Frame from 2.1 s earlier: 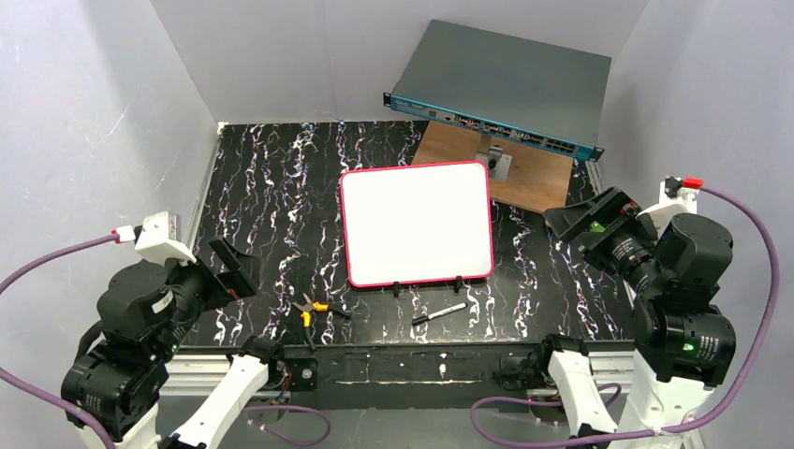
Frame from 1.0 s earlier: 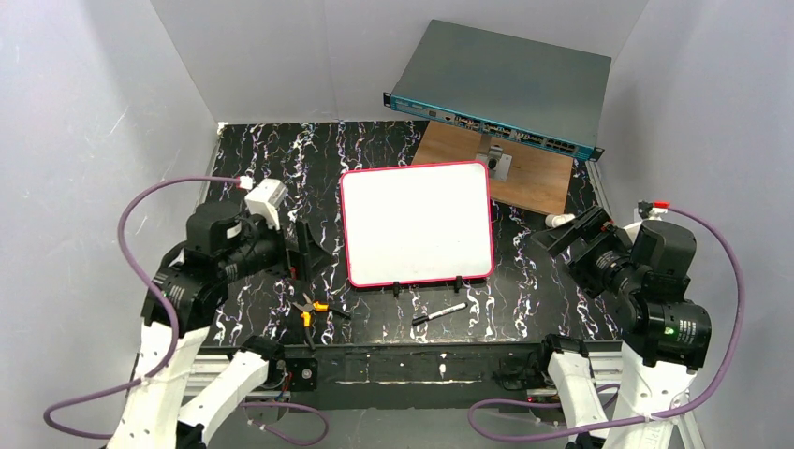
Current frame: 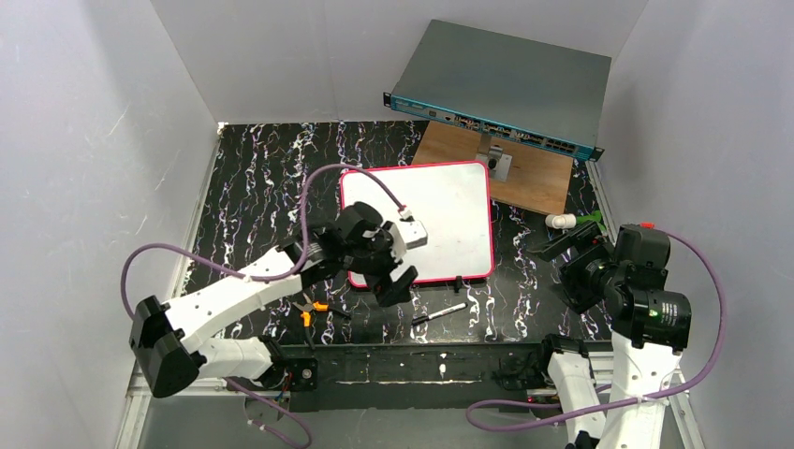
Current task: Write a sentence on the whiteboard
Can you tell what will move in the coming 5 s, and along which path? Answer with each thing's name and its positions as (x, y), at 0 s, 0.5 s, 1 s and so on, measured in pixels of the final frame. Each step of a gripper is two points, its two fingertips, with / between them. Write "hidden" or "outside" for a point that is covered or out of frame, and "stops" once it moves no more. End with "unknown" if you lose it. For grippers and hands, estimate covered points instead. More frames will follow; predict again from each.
white marker pen: (439, 314) (439, 314) (439, 314) (439, 314) (439, 314) (439, 314) (439, 314) (438, 317) (447, 302) (462, 265) (468, 241)
robot's left gripper: (399, 268)/(410, 298) (421, 286)/(428, 312) (426, 297)/(432, 320) (419, 303)/(424, 321) (420, 309)/(425, 326) (428, 316)/(428, 318) (426, 317)/(426, 319) (423, 320)/(423, 322) (438, 295)/(439, 297) (437, 265)/(438, 267) (449, 255)/(450, 257)
robot's right gripper: (532, 249)/(550, 285) (532, 256)/(553, 291) (535, 262)/(558, 297) (535, 268)/(560, 303) (536, 273)/(562, 307) (536, 273)/(562, 307) (536, 273)/(562, 307) (537, 274)/(562, 309) (523, 248)/(535, 275) (509, 234)/(516, 256) (508, 224)/(513, 246)

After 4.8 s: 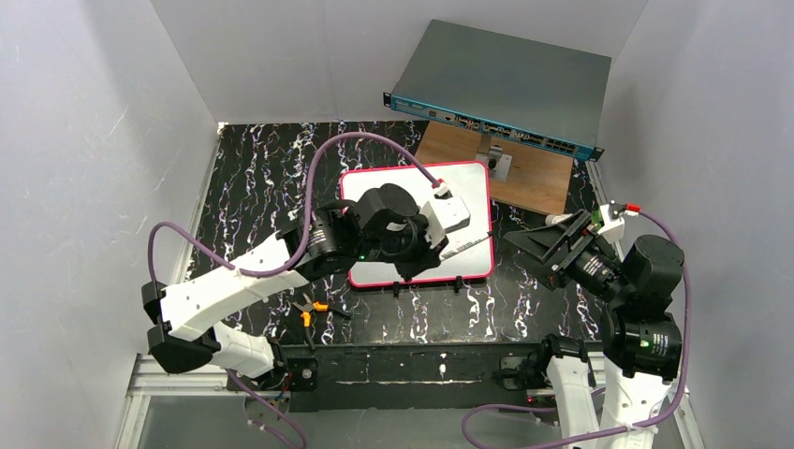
white marker pen: (463, 248) (475, 232) (479, 209) (465, 197) (457, 203) (457, 206) (457, 209) (457, 213) (457, 216) (460, 215) (464, 220)
robot's left gripper: (439, 260)/(440, 262) (455, 253)/(455, 255) (463, 235)/(464, 237) (447, 209)/(448, 211) (446, 208)/(448, 211) (442, 216)/(443, 218) (442, 212)/(443, 214) (443, 212)/(444, 214) (433, 210)/(441, 233) (439, 233)/(440, 248) (450, 243)/(450, 257)
robot's right gripper: (509, 232)/(514, 254) (509, 220)/(513, 243) (508, 188)/(513, 213) (463, 179)/(473, 197) (451, 194)/(457, 202) (448, 201)/(452, 206) (448, 201)/(450, 205) (450, 204)/(451, 207) (454, 205)/(455, 208) stops

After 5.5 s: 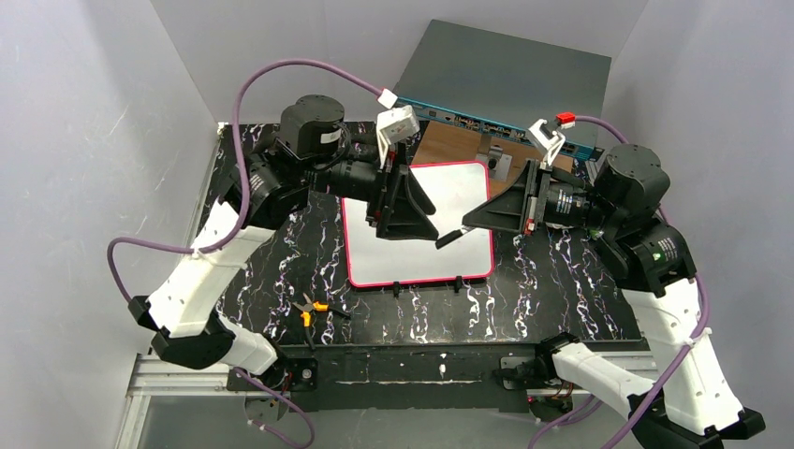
white marker pen: (468, 229) (468, 220) (467, 214) (463, 219) (468, 231) (473, 243) (476, 250) (479, 254) (480, 254) (482, 256) (486, 259)
black marker cap: (448, 238) (450, 228) (449, 222) (444, 223) hidden hidden hidden hidden hidden hidden hidden
robot's left gripper: (436, 213)/(438, 234) (450, 234)/(448, 241) (456, 230)/(455, 231) (440, 230)/(441, 232) (390, 228)/(391, 231) (384, 245)/(385, 247) (340, 293)/(343, 294) (318, 287)/(320, 287) (309, 279)/(313, 278) (294, 273)/(319, 263) (316, 208)/(344, 214)
robot's right gripper: (464, 218)/(465, 219) (459, 206)/(459, 206) (460, 204)/(460, 204) (454, 216)/(456, 219) (458, 222)/(460, 226) (461, 219)/(462, 223) (475, 240)/(477, 243) (480, 246)/(482, 250) (478, 248)/(481, 251) (480, 247)/(482, 250) (487, 252)/(490, 254)

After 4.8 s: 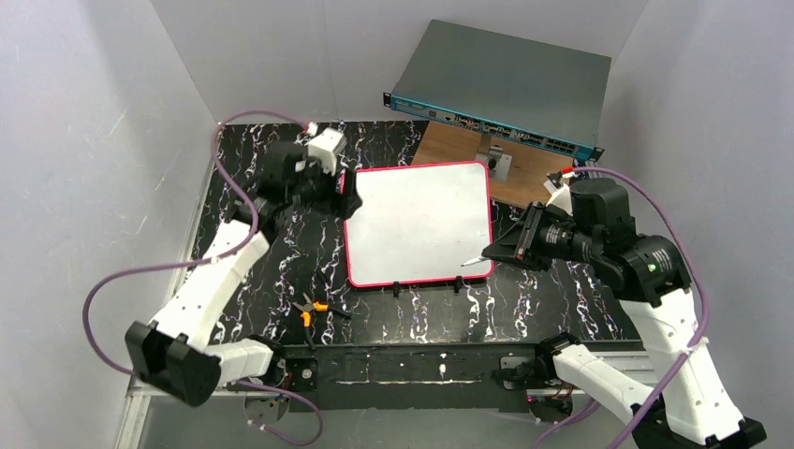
red-framed whiteboard: (417, 224) (417, 224) (417, 224) (417, 224) (417, 226) (419, 226) (412, 228) (413, 234) (417, 241) stops
robot's left gripper: (335, 189)/(359, 201) (368, 149)/(387, 169) (391, 162)/(407, 173) (393, 159)/(406, 169) (393, 182)/(403, 188) (397, 183)/(401, 186) (387, 183)/(393, 186) (388, 201)/(397, 205) (390, 203)/(397, 209) stops

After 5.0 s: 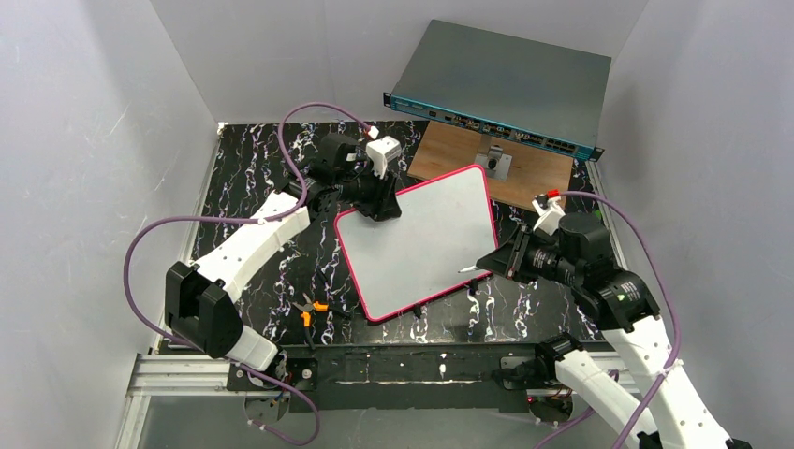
white marker pen: (483, 267) (458, 252) (417, 237) (393, 249) (388, 243) (384, 243) (381, 245) (378, 250) (382, 253) (388, 255) (393, 251)
robot's right gripper: (478, 262)/(481, 263) (463, 237)/(465, 237) (412, 233)/(414, 232) (390, 246)/(393, 244) (383, 241)/(386, 239) (379, 240)/(381, 238) (377, 240)/(380, 238) (372, 241)/(375, 239) (372, 249)/(375, 247) (383, 253)/(386, 252) (386, 252)/(389, 250)

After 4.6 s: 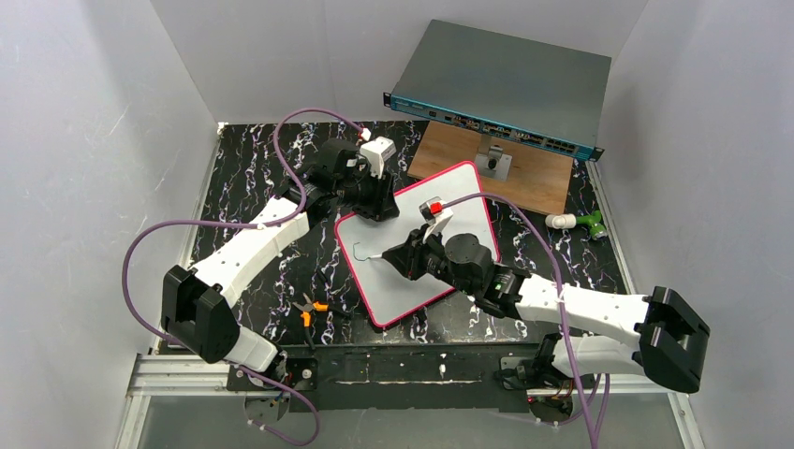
white marker pen: (390, 256) (393, 250) (395, 245) (397, 241) (393, 240) (385, 239) (387, 248) (395, 250) (397, 245) (398, 239) (395, 231)
robot's right gripper: (385, 252)/(389, 250) (388, 247)/(391, 245) (389, 239)/(393, 237) (391, 238)/(395, 236) (386, 236)/(390, 234) (379, 238)/(382, 236) (383, 247)/(386, 244) (392, 246)/(396, 244) (393, 238)/(396, 236) (390, 230)/(393, 228) (384, 222)/(388, 220)

